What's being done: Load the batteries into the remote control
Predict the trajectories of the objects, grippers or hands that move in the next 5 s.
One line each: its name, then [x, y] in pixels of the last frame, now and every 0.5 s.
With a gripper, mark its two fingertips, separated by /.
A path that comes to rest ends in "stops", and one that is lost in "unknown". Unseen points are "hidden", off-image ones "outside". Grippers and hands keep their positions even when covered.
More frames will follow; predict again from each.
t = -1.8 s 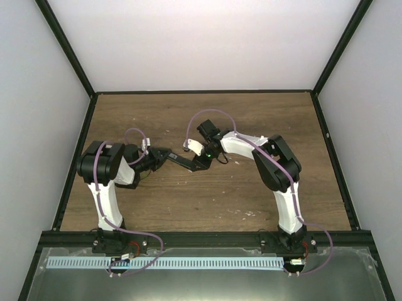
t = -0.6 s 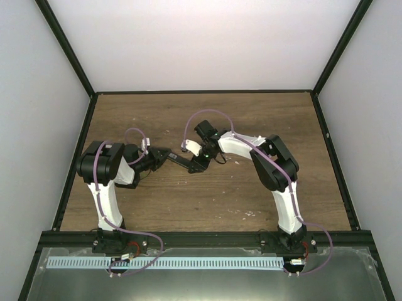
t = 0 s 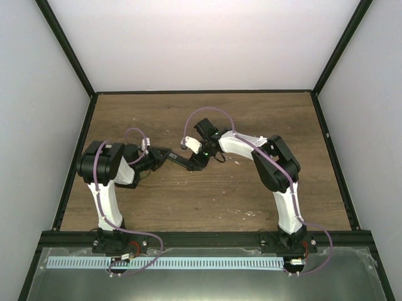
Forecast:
robot's right gripper: [188, 169]/[194, 157] [187, 163]/[190, 155] [187, 165]/[190, 159] [186, 164]/[188, 159] [185, 163]/[187, 160] [187, 162]/[188, 159] [186, 162]/[187, 160] [186, 162]/[187, 160] [186, 162]/[187, 159] [184, 160]/[185, 158] [184, 158]/[186, 155]

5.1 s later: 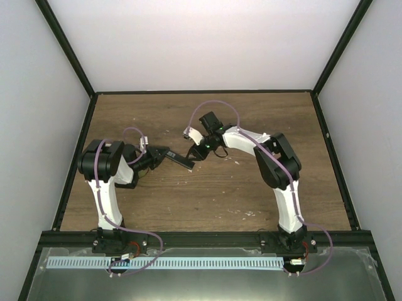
robot's right gripper: [187, 158]/[191, 153] [192, 164]/[200, 158] [195, 166]/[202, 162] [194, 166]/[199, 164] [193, 166]/[197, 165] [193, 166]/[196, 164] [193, 165]/[196, 164] [192, 162]/[198, 160] [190, 158]/[197, 155] [186, 159]/[193, 155] [186, 159]/[191, 157]

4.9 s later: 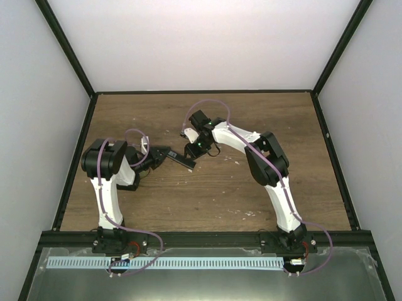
robot's right gripper: [186, 159]/[191, 157] [186, 160]/[189, 158] [185, 159]/[188, 158] [186, 158]/[192, 155] [192, 167]/[201, 163] [192, 166]/[200, 162] [191, 168]/[197, 165] [191, 167]/[196, 164] [190, 166]/[196, 163] [188, 164]/[195, 161] [189, 162]/[194, 161]

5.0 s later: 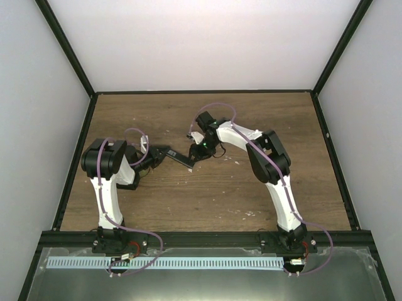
black remote control: [180, 158] [179, 157] [179, 156] [179, 155] [179, 154] [189, 163] [192, 167] [195, 155] stops
robot's left gripper: [170, 149]/[170, 148] [169, 148]/[170, 147] [169, 147]/[169, 146] [169, 147]/[169, 146] [169, 147]/[169, 146] [182, 156]/[183, 155] [183, 157]/[183, 156] [187, 141]/[187, 140] [190, 139]/[190, 138] stops
robot's right gripper: [189, 162]/[194, 161] [188, 161]/[193, 160] [188, 160]/[193, 159] [188, 158]/[193, 157] [188, 157]/[193, 156] [177, 145]/[181, 144] [184, 136]/[193, 132] [207, 117]/[217, 113] [200, 144]/[207, 140] [194, 154]/[198, 150] [193, 157]/[195, 155]

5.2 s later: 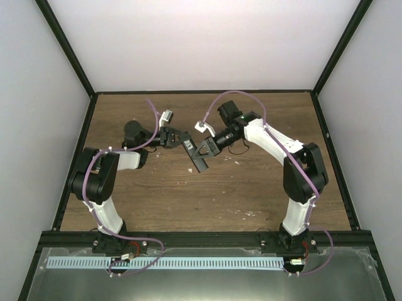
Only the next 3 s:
black remote control: [195, 154] [195, 154] [227, 142] [242, 147] [236, 146] [234, 146] [232, 146]
robot's left gripper: [191, 138]/[191, 137] [191, 138]/[190, 134] [157, 124]/[168, 119] [148, 130]/[163, 125] [147, 131]/[163, 126] [147, 132]/[162, 126] [137, 110]/[155, 105]
robot's right gripper: [193, 157]/[194, 156] [194, 157]/[195, 156] [227, 146]/[229, 145] [243, 147]/[245, 146] [235, 148]/[239, 146] [217, 152]/[232, 144] [218, 114]/[242, 109]

